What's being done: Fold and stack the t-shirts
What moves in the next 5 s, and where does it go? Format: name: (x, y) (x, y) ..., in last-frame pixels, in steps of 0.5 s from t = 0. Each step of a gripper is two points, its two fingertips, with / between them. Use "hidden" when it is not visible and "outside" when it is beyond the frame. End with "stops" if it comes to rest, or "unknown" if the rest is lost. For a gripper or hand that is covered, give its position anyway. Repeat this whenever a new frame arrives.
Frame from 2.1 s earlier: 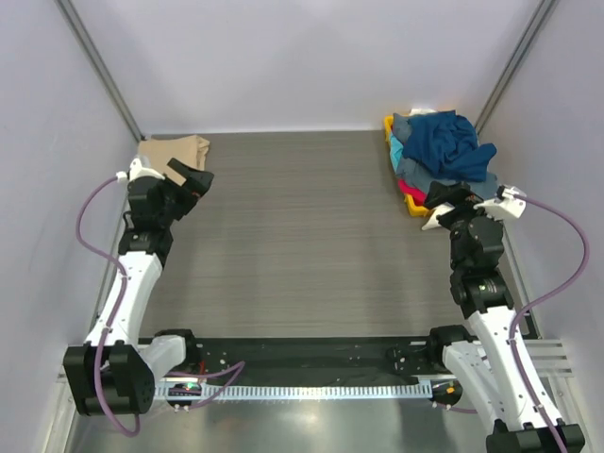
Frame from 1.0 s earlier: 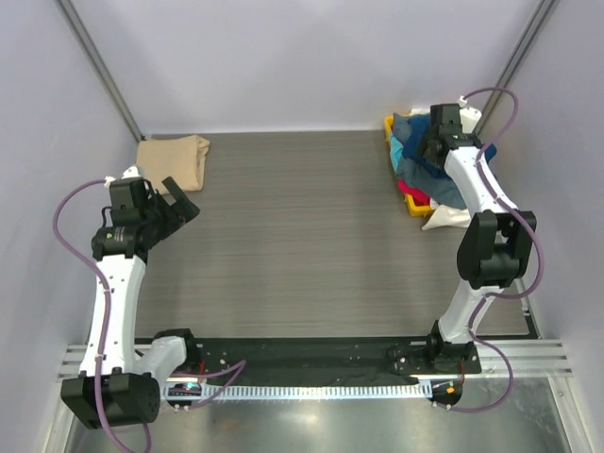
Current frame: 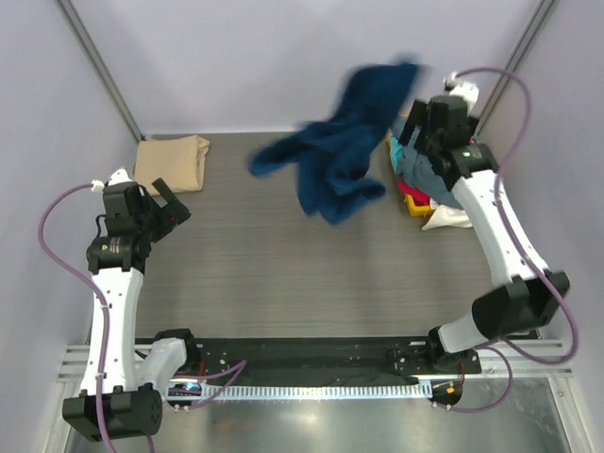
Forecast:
dark blue t-shirt: (339, 145) (358, 260) (357, 262) (357, 262) (347, 263) (330, 265) (329, 265) (329, 265) (323, 261) (307, 249) (307, 249)
robot's left gripper: (156, 229)/(185, 208) (161, 235)/(189, 214) (183, 235)/(214, 219) (182, 235)/(214, 219) (176, 237)/(208, 220) (161, 246)/(192, 225) (197, 271)/(220, 252) (221, 265)/(235, 253) (218, 245)/(219, 245) (177, 233)/(178, 232) (184, 238)/(184, 238)
robot's right gripper: (405, 135)/(440, 145) (392, 201)/(424, 210) (366, 239)/(393, 243) (380, 259)/(381, 259) (325, 231)/(325, 231) (288, 231)/(321, 227) (345, 252)/(377, 255) (351, 283)/(380, 288) (346, 309)/(370, 311) (368, 231)/(376, 233) (349, 146)/(383, 152)

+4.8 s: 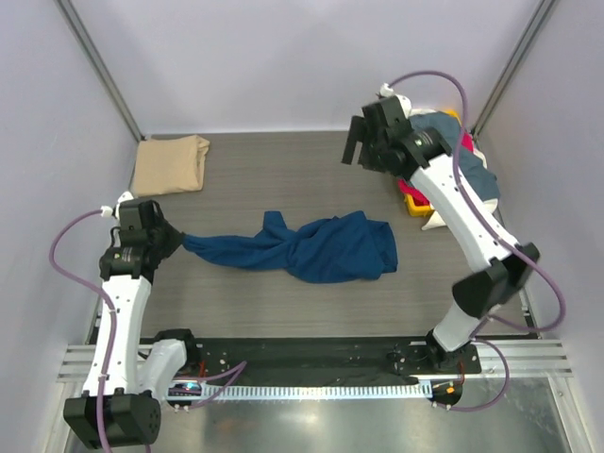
dark blue t-shirt: (307, 249) (307, 249) (307, 249) (307, 249) (307, 249) (307, 249) (307, 249) (307, 249) (315, 232) (292, 211) (268, 205)
robot's left gripper: (180, 236)/(180, 235) (185, 240)/(185, 239) (181, 238)/(181, 238) (186, 238)/(186, 238) (185, 237)/(186, 237) (185, 237)/(185, 237) (184, 237)/(185, 237) (184, 237)/(185, 236) (173, 222)/(173, 221) (112, 187)/(112, 187) (85, 177)/(85, 176)
robot's right gripper: (349, 159)/(383, 166) (354, 146)/(388, 154) (391, 218)/(427, 229) (362, 267)/(388, 275) (374, 228)/(392, 236) (380, 235)/(392, 240) (380, 244)/(390, 249) (385, 246)/(385, 246) (399, 189)/(399, 189) (462, 153)/(462, 153) (474, 143)/(474, 143)

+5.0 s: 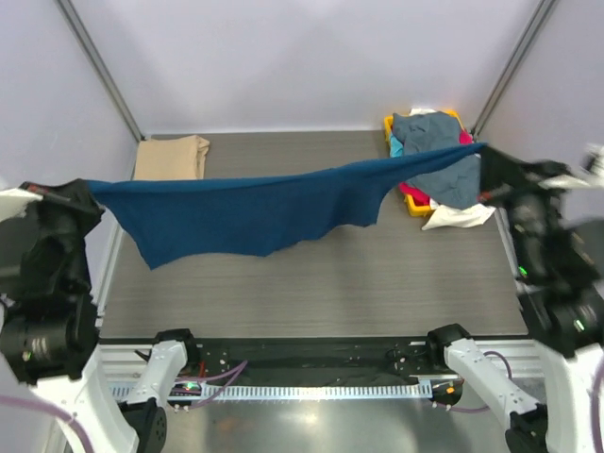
dark blue t-shirt: (266, 205) (322, 250) (278, 231) (258, 249) (257, 251) (257, 251) (257, 251) (257, 251) (271, 241) (286, 231) (288, 229)
robot's left gripper: (79, 176)/(79, 176) (30, 146)/(31, 145) (141, 171)/(142, 170) (142, 199)/(162, 182) (170, 261)/(183, 244) (175, 247)/(188, 234) (180, 217)/(197, 203) (167, 246)/(182, 228) (169, 244)/(184, 226) (187, 280)/(205, 265) (203, 318)/(220, 307)
robot's right gripper: (487, 144)/(487, 144) outside (387, 85)/(392, 85) (353, 122)/(382, 128) (319, 205)/(342, 213) (349, 177)/(370, 188) (349, 192)/(369, 199) (344, 206)/(344, 206) (368, 161)/(390, 163) (366, 187)/(391, 193) (353, 245)/(378, 249)

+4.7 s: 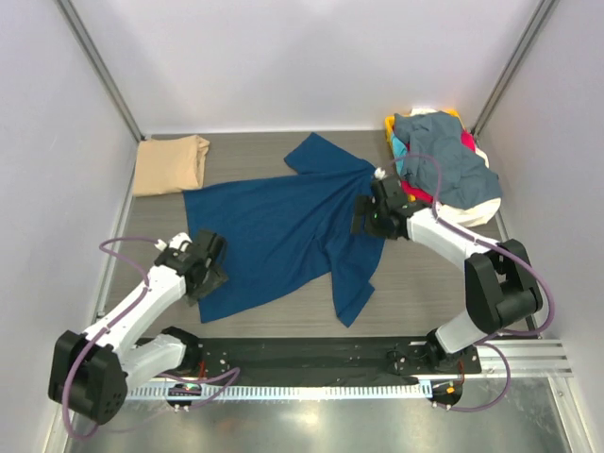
dark blue t-shirt: (288, 229) (288, 229) (288, 229) (289, 226) (290, 223) (294, 216) (295, 212) (294, 218) (293, 220) (293, 219) (295, 225)
robot's left gripper: (199, 297)/(217, 283) (202, 323)/(218, 311) (211, 313)/(213, 311) (198, 284)/(198, 284) (196, 285)/(196, 285) (196, 285)/(196, 284) (177, 255)/(177, 254) (178, 255)/(178, 255) (184, 256)/(184, 256) (183, 256)/(184, 255) (179, 257)/(179, 257)
robot's right gripper: (352, 230)/(377, 234) (353, 242)/(377, 247) (356, 255)/(380, 259) (346, 273)/(366, 277) (350, 270)/(363, 272) (359, 263)/(360, 263) (386, 234)/(386, 234) (383, 238)/(406, 248) (358, 273)/(375, 278) (363, 273)/(363, 273) (393, 252)/(393, 252)

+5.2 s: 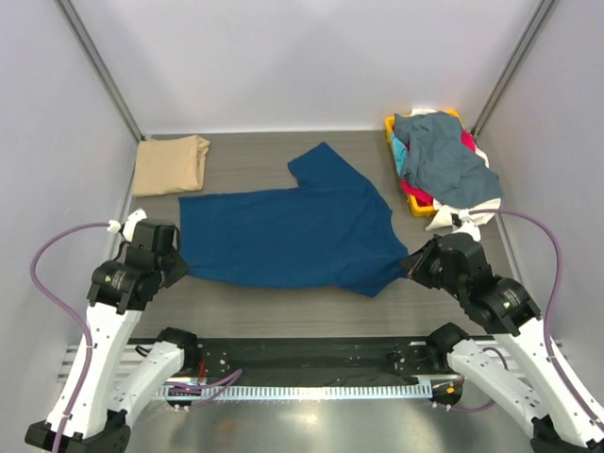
robot's left gripper: (182, 266)/(182, 266) (188, 249)/(188, 249) (178, 255)/(202, 239) (179, 252)/(202, 233) (160, 250)/(189, 232) (158, 251)/(188, 233) (156, 251)/(184, 232) (167, 214)/(183, 202) (172, 212)/(184, 201) (177, 205)/(187, 193) (183, 200)/(183, 200)
robot's right gripper: (401, 262)/(401, 262) (394, 226)/(394, 226) (379, 211)/(403, 223) (360, 187)/(383, 197) (332, 146)/(354, 153) (316, 150)/(328, 153) (323, 154)/(323, 154) (345, 140)/(345, 140) (338, 173)/(338, 173) stops

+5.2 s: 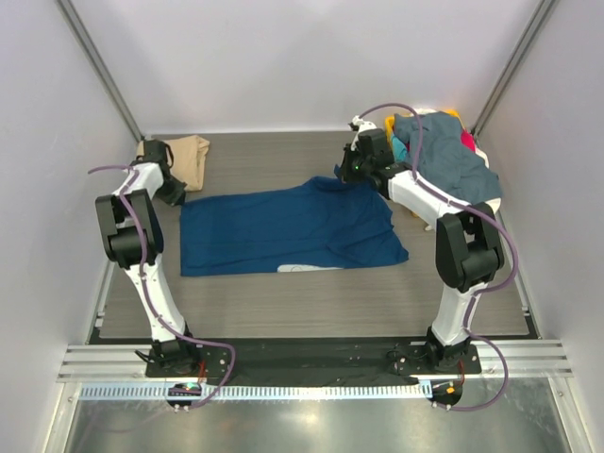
dark blue t-shirt: (294, 228) (292, 235) (299, 240) (299, 241) (294, 240) (294, 224) (303, 219) stops
robot's left gripper: (182, 202)/(182, 202) (173, 207)/(173, 207) (173, 227)/(173, 227) (158, 239)/(175, 216) (197, 250)/(214, 236) (225, 257)/(243, 246) (311, 282)/(332, 274) (300, 282)/(327, 276) (239, 284)/(268, 277) (253, 301)/(278, 295) (265, 304)/(287, 297)
robot's right gripper: (339, 174)/(339, 174) (361, 188)/(361, 188) (374, 217)/(374, 217) (364, 230)/(384, 235) (340, 222)/(358, 229) (313, 164)/(329, 171) (295, 156)/(313, 163) (291, 157)/(311, 162) (317, 166)/(343, 171) (338, 301)/(362, 305) (332, 293)/(344, 296)

